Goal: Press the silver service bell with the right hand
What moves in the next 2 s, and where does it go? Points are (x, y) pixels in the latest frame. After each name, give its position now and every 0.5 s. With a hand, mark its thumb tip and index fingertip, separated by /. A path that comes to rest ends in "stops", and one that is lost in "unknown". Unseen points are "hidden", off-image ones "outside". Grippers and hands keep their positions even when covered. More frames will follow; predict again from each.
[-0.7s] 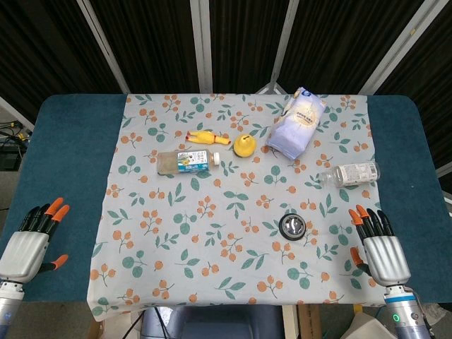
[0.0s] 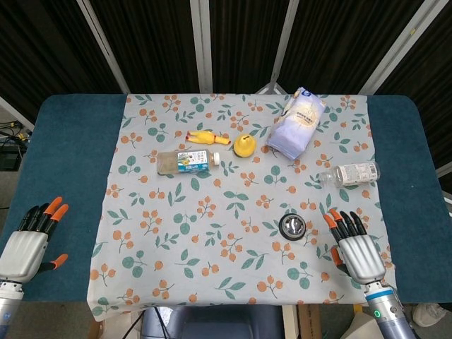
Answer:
right robot hand: (333, 249)/(324, 215) (317, 245)/(304, 217) (310, 247)/(296, 220) stops

